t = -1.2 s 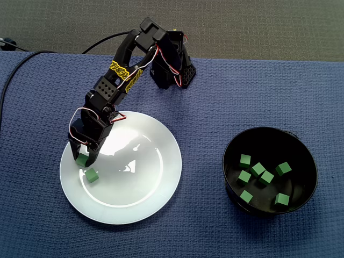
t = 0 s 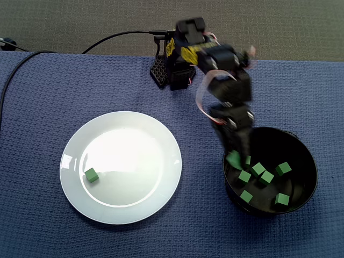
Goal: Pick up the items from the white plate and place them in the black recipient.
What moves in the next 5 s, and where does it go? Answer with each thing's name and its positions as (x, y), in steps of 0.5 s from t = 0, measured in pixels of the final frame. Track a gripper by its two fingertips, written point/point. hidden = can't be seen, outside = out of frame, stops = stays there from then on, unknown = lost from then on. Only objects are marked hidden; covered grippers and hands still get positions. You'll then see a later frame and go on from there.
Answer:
green cube: (235, 160) (255, 166) (274, 171) stops
green cube: (91, 175) (91, 175) (91, 175) (91, 175) (91, 175) (91, 175) (91, 174) (89, 166) (84, 147) (251, 120) (263, 160)
green cube: (266, 178) (261, 185) (255, 193) stops
gripper: (236, 163)/(237, 163) (256, 173)/(268, 179) (168, 154)/(191, 167) (74, 143)/(79, 160) (81, 161)/(86, 177) (80, 167)/(84, 180) (84, 168)/(87, 177) (85, 169)/(85, 171) (82, 147)/(82, 149) (247, 125)/(249, 124) (259, 164)/(261, 164)

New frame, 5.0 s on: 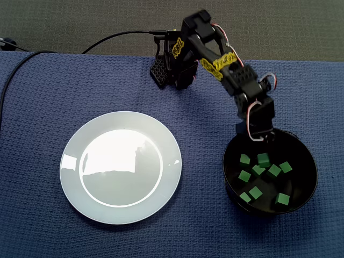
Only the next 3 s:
gripper: (259, 164)/(261, 164) (245, 155)/(264, 154) (174, 132)/(190, 133) (165, 134)/(171, 135) (169, 127)/(171, 127) (172, 114)/(173, 114) (172, 114)/(172, 114)

